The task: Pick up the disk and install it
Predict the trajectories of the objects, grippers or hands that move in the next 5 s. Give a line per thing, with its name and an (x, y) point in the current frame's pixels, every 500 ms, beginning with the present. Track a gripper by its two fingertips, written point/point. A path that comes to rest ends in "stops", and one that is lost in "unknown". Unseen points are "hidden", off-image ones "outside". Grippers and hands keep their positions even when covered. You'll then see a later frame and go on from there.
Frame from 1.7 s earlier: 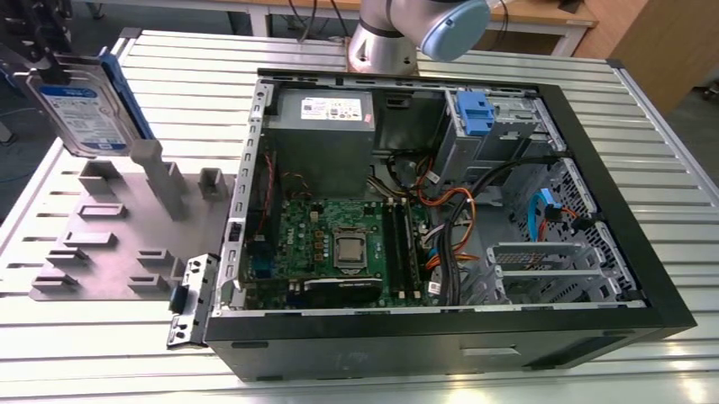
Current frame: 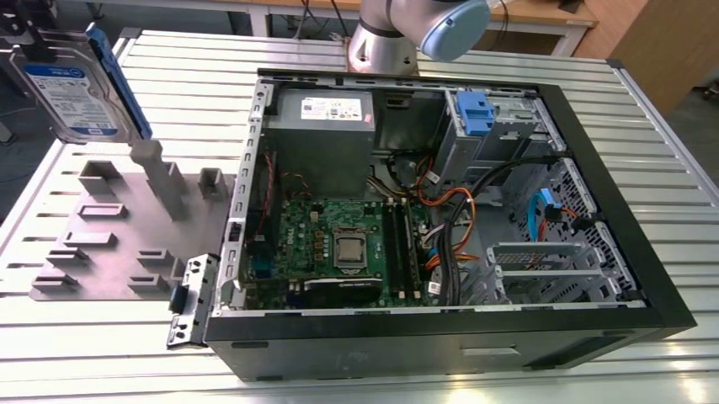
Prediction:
hard disk in blue caddy: (82, 89) (81, 88) (79, 85) (78, 82) (77, 81) (76, 81) (76, 81) (75, 78) (71, 71) (64, 59) (56, 47)
black robot gripper: (42, 61)/(48, 49) (41, 60)/(47, 49) (38, 57)/(45, 45) (35, 53)/(42, 42) (33, 51)/(40, 40) (33, 50)/(39, 39) (33, 50)/(39, 39) (30, 47)/(37, 36) (25, 40)/(31, 28) outside outside

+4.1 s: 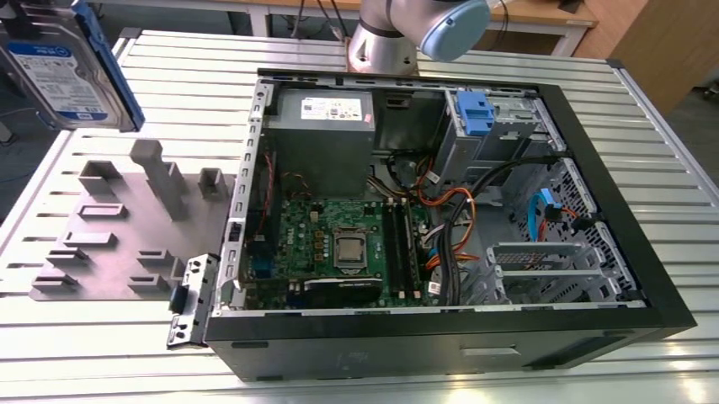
hard disk in blue caddy: (70, 70) (62, 57) (54, 44) (50, 37) (47, 32) (43, 27) (51, 26) (61, 26) (72, 26) (91, 26) (109, 27)

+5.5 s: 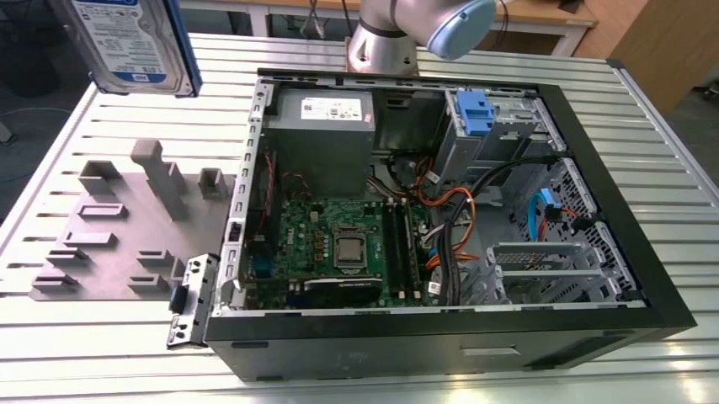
hard disk in blue caddy: (127, 28) (148, 28) (169, 29) (187, 30) (207, 31) (229, 32) (252, 33) (274, 33) (296, 35) (318, 37) (339, 39)

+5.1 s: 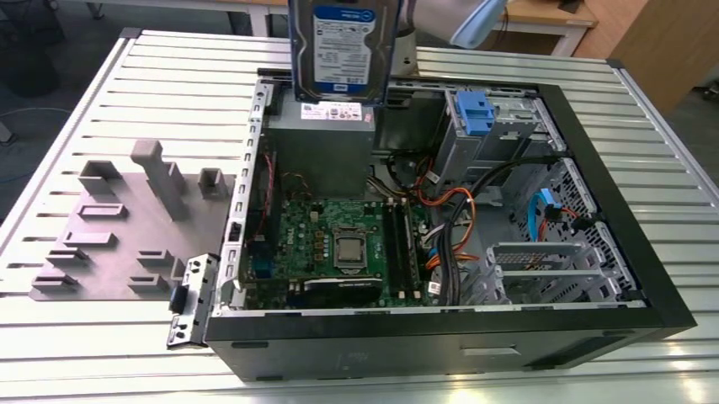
hard disk in blue caddy: (344, 39) (362, 41) (380, 43) (394, 44) (403, 45) (404, 46) (405, 47) (406, 49) (406, 52) stops
black robot gripper: (346, 2)/(346, 0) (366, 4)/(366, 0) (384, 7)/(384, 0) (400, 9)/(400, 0) (411, 10)/(410, 0) (412, 11)/(411, 1) (414, 12)/(412, 2) (415, 14)/(413, 3) (415, 16)/(414, 5) stops

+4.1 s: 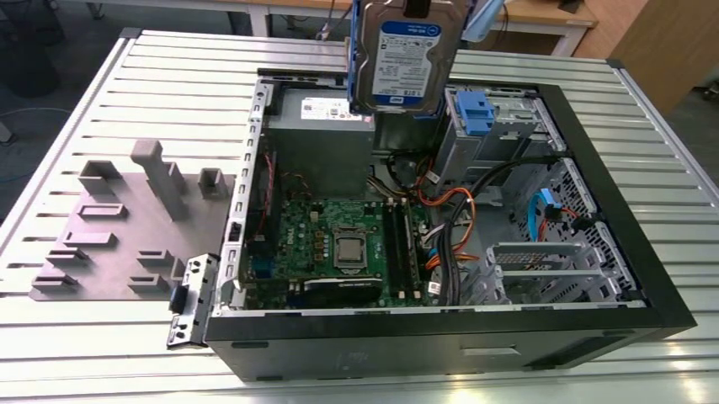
hard disk in blue caddy: (407, 53) (407, 54) (407, 56) (408, 58) (409, 59) (409, 60) (410, 62) (411, 64) (411, 65) stops
black robot gripper: (416, 17)/(415, 6) (416, 19)/(415, 7) (417, 21)/(416, 9) (418, 23)/(417, 10) (418, 24)/(417, 11) (419, 26)/(418, 12) (419, 27)/(418, 13) (420, 29)/(418, 15) (420, 31)/(419, 17) stops

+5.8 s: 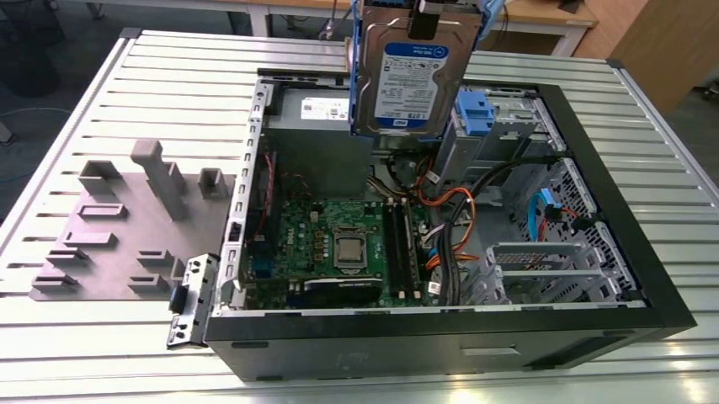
hard disk in blue caddy: (412, 73) (413, 74) (414, 77) (415, 81) (415, 85) (417, 92) (419, 98) (420, 105) (421, 112) (423, 119) (424, 125)
black robot gripper: (421, 38)/(420, 25) (422, 39)/(421, 25) (423, 42)/(422, 28) (424, 46)/(422, 31) (424, 51)/(423, 36) (426, 57)/(425, 42) (428, 64)/(427, 49) (430, 71)/(429, 55) (432, 78)/(431, 62) (434, 85)/(433, 68) (435, 93)/(434, 75)

